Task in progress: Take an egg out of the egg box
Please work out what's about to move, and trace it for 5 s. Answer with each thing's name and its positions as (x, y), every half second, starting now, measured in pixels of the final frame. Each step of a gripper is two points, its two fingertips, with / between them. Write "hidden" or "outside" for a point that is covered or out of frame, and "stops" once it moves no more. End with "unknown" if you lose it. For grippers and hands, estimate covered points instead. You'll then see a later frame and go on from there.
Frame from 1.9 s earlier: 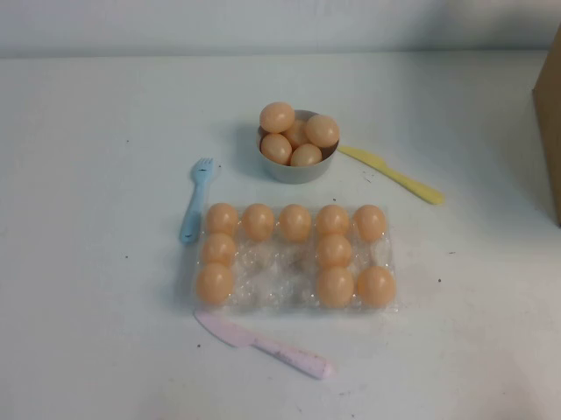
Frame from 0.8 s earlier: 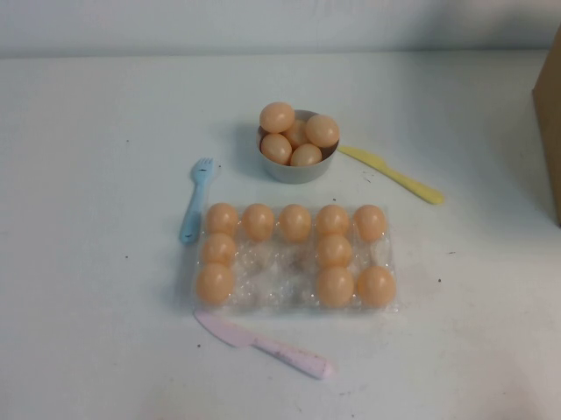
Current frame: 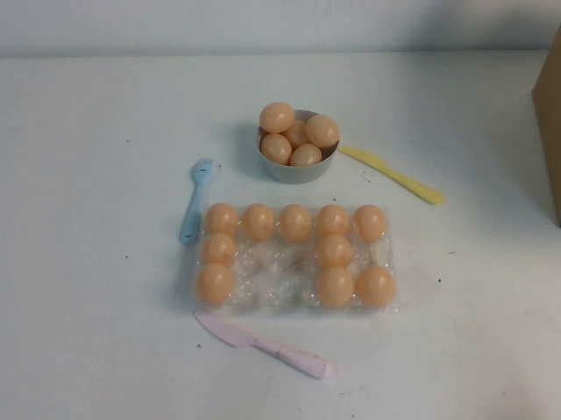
brown egg: (215, 283) (215, 283) (215, 283) (215, 283) (215, 283) (214, 284) (214, 284) (216, 287) (218, 288) (216, 285) (220, 263)
robot's left gripper: outside (2, 348)/(2, 348) (45, 267)/(45, 267) (136, 242)/(136, 242) (191, 262)/(218, 282) (179, 258)/(222, 274) (199, 273)/(231, 284) (202, 274)/(237, 287) (202, 277)/(234, 290) (202, 275)/(223, 284) (195, 259)/(217, 269)

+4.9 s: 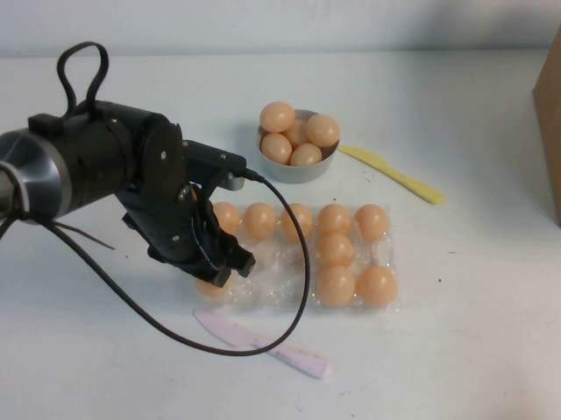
brown egg: (213, 276) (239, 226) (264, 176) (282, 143) (283, 144) stops
robot's left gripper: (199, 269)/(220, 278) (190, 220)/(213, 230) (247, 119)/(268, 129) (274, 129)/(292, 136) (274, 132)/(300, 143) (262, 100)/(290, 113) (250, 104)/(250, 105) (171, 119)/(172, 119) (82, 312)/(82, 312) (13, 350)/(13, 350) outside

